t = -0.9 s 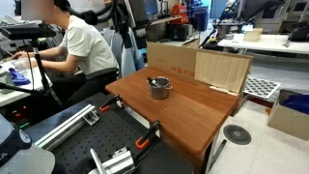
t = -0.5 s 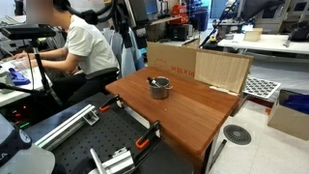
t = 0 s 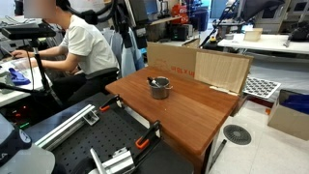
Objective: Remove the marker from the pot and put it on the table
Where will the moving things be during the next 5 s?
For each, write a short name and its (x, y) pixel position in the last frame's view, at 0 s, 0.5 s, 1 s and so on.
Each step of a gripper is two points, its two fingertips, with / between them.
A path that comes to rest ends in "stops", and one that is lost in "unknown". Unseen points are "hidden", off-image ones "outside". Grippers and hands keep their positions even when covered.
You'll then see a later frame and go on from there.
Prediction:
gripper: (143, 48)/(130, 48) (142, 49)/(129, 48) (133, 60)/(124, 50) (137, 59)/(134, 46) (146, 62)/(146, 49) (152, 68)/(154, 57) (150, 77)/(153, 66) (150, 83)/(153, 73) (150, 85)/(153, 77) (152, 80)/(153, 78) (150, 80)/(151, 78)

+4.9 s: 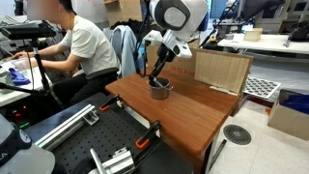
marker with black cap: (157, 83) (158, 82) (154, 73) (145, 70) (146, 73) (148, 77) (149, 80) stops
gripper: (150, 80)/(151, 78) (151, 79)/(152, 77) (145, 69)/(146, 67) (136, 67)/(136, 65) (137, 69)/(137, 67) (140, 77)/(140, 75) (142, 83)/(142, 81) (143, 83)/(142, 80) (144, 85)/(143, 77) (143, 83)/(142, 75) (134, 68)/(133, 59)

